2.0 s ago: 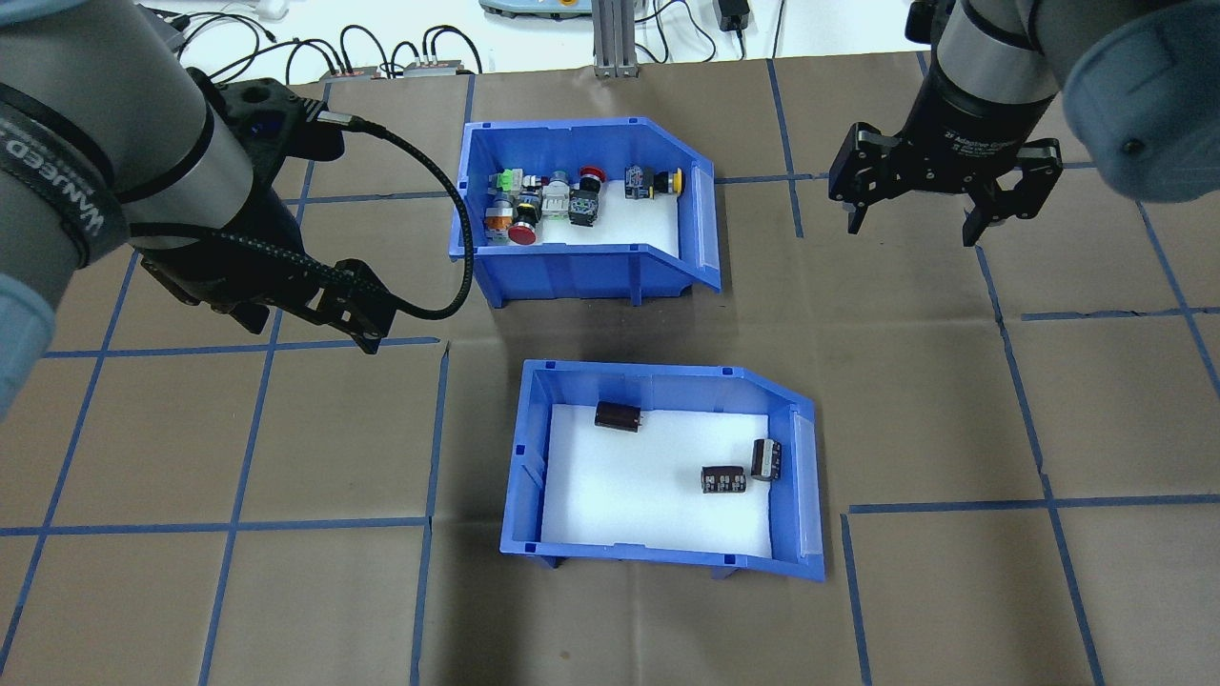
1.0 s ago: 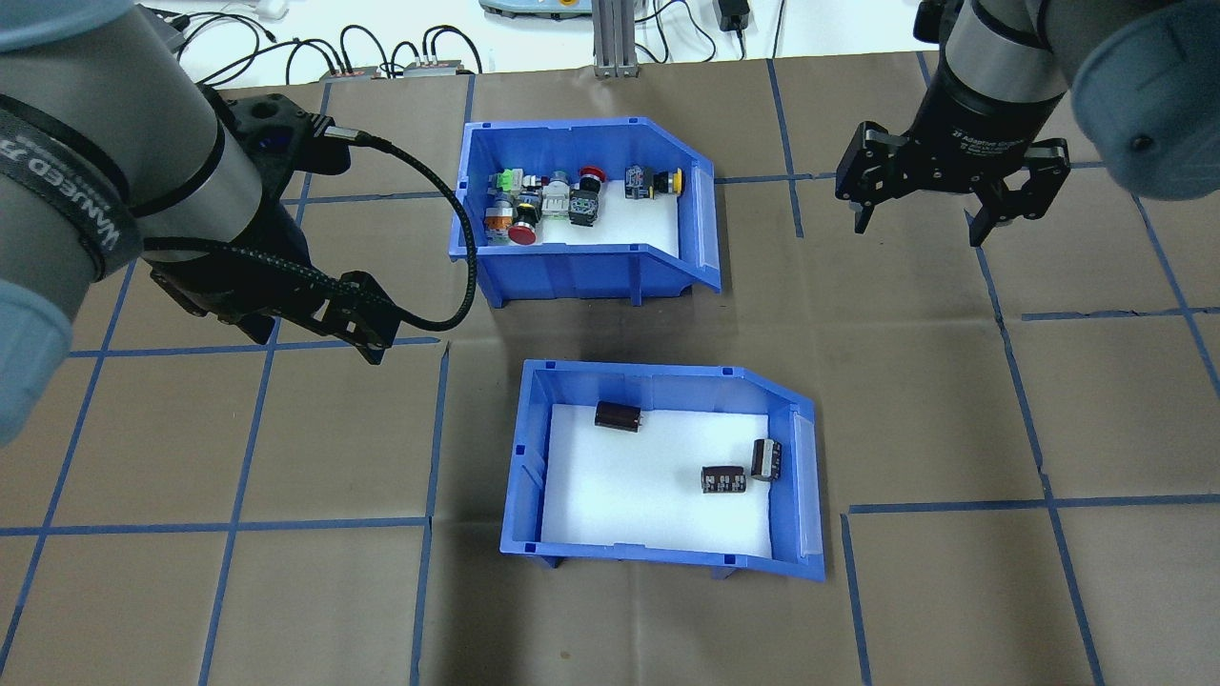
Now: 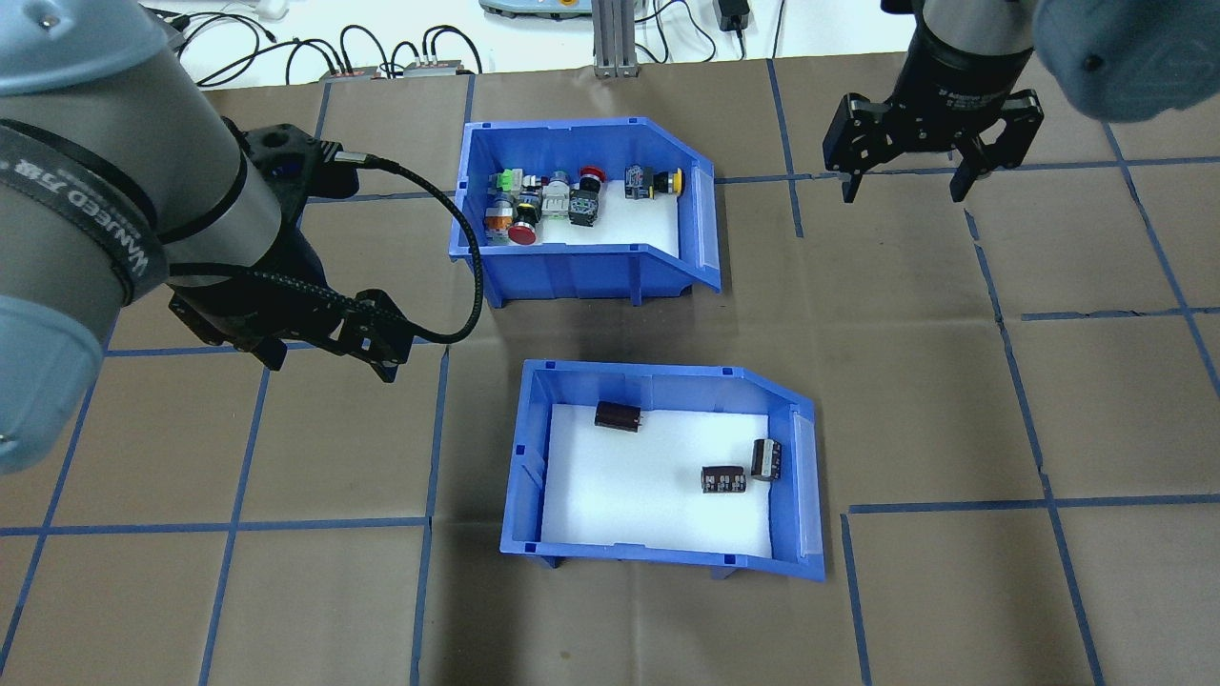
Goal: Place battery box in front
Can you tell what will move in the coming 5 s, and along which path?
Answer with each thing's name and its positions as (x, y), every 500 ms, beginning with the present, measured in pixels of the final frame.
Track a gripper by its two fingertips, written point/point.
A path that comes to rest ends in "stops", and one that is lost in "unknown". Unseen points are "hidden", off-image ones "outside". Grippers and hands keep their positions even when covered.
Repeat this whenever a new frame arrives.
blue bin with black batteries: (661, 467) (661, 467) (661, 467) (661, 467) (661, 467) (661, 467) (661, 467) (656, 463) (621, 447) (530, 393) (484, 312)
blue bin with colorful push buttons: (585, 210) (585, 210) (585, 210) (585, 210) (585, 210) (585, 210) (585, 207) (597, 185) (656, 140) (783, 94) (894, 77)
left gripper: (389, 379)/(274, 368) (441, 469)/(335, 525) (462, 502)/(393, 598) (505, 511)/(477, 619) (545, 511)/(536, 617) (580, 516)/(572, 619) (618, 529)/(615, 606) (625, 540)/(623, 572) (585, 526)/(581, 556) (487, 467)/(483, 495) (439, 369)/(435, 395)
right gripper: (848, 200)/(957, 200) (800, 185)/(880, 152) (716, 191)/(743, 125) (629, 215)/(634, 132) (571, 239)/(569, 154) (547, 268)/(544, 184) (546, 274)/(543, 210) (557, 232)/(555, 201) (618, 177)/(616, 147) (758, 117)/(757, 86) (880, 93)/(880, 63)

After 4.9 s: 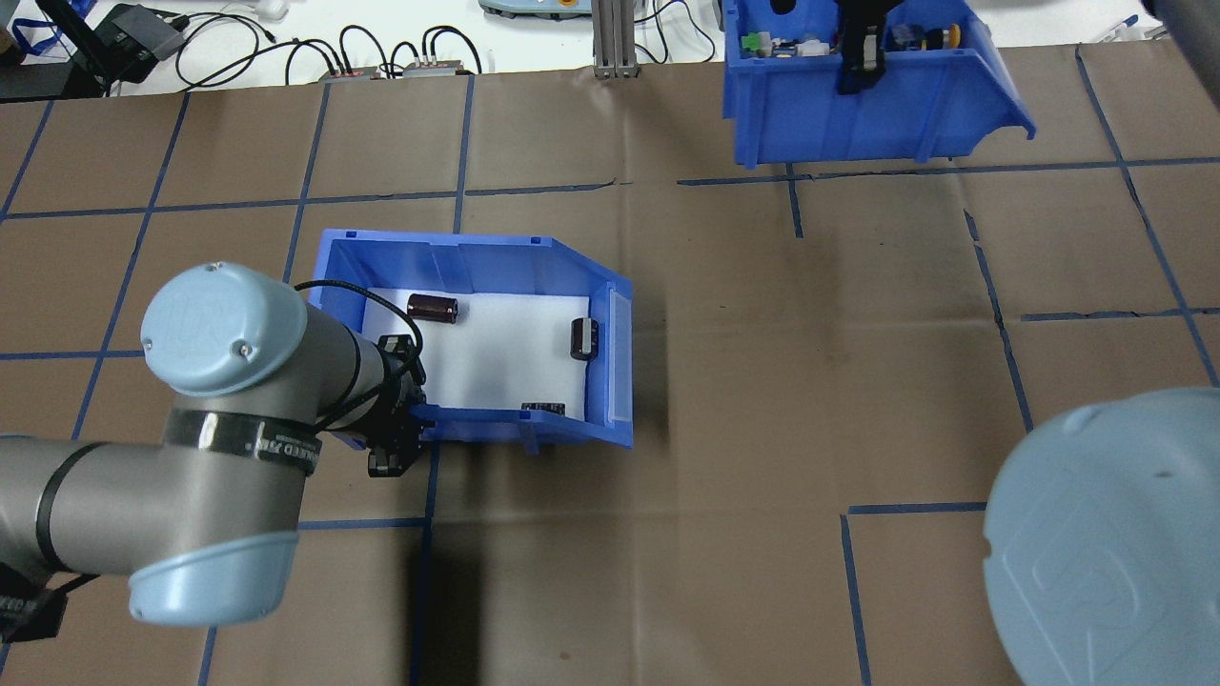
blue bin with black batteries: (471, 339) (516, 244) (576, 168) (622, 159) (642, 173) (637, 180) (634, 190) (628, 200) stops
blue bin with colorful push buttons: (869, 71) (957, 93) (1029, 126) (1029, 194) (1020, 257) (1013, 269) (1008, 285) (999, 325) (928, 396) (830, 406) (742, 412)
left gripper: (425, 400)/(421, 427) (473, 290)/(470, 316) (528, 200)/(526, 225) (580, 193)/(581, 218) (602, 206)/(602, 229) (599, 211)/(599, 234) (597, 216)/(597, 240) (595, 189)/(592, 248) (532, 164)/(490, 242) (482, 197)/(383, 244) (450, 236)/(345, 241)
right gripper: (852, 86)/(852, 55) (951, 110)/(950, 81) (1033, 149)/(1031, 118) (1032, 227)/(1030, 196) (1020, 303)/(1018, 274) (1020, 316)/(1018, 288) (1017, 335)/(1015, 307) (1006, 384)/(1005, 357) (938, 478)/(936, 452) (831, 507)/(831, 480) (724, 521)/(724, 494)

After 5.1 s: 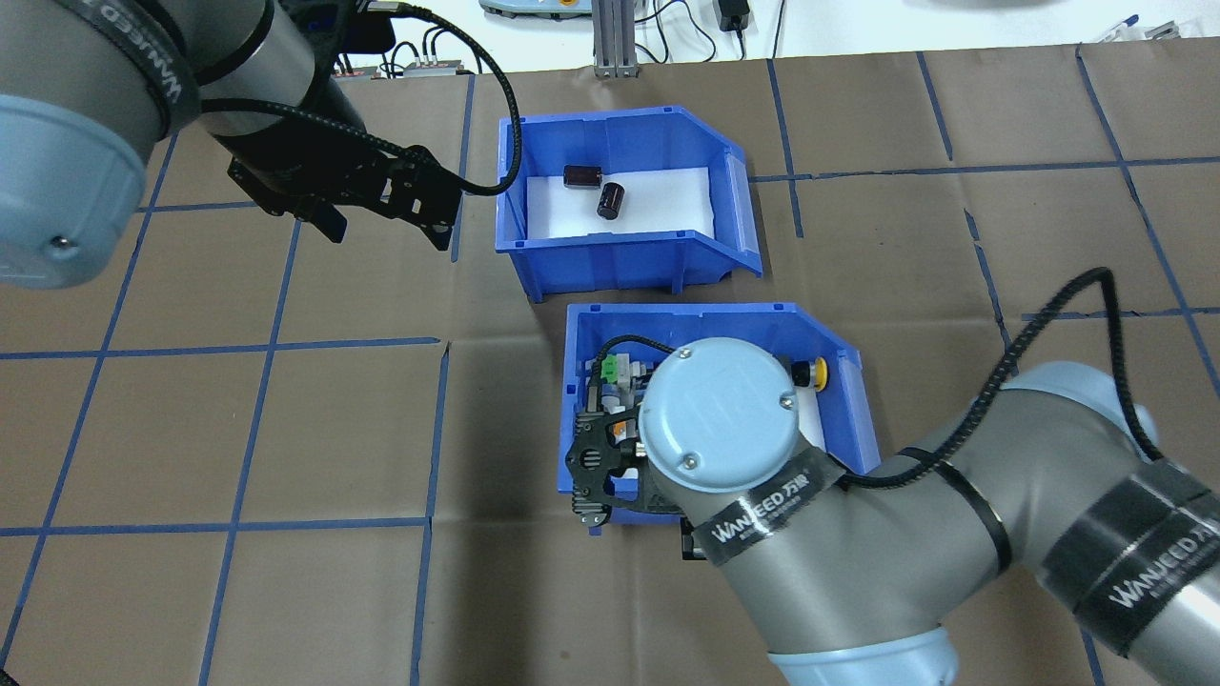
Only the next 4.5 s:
blue bin with colorful push buttons: (717, 414) (692, 427) (692, 433) (694, 439) stops
left gripper: (442, 248)/(337, 240) (369, 348)/(264, 334) (343, 369)/(236, 354) (337, 360)/(229, 345) (336, 344)/(228, 327) (337, 332)/(229, 313) stops
right gripper: (694, 524)/(694, 497) (662, 532)/(662, 506) (661, 541)/(661, 514) (663, 548)/(663, 504) (682, 547)/(686, 470) (719, 516)/(737, 420) (791, 382)/(865, 314) (841, 283)/(943, 242) (849, 211)/(961, 208) (846, 202)/(957, 202)

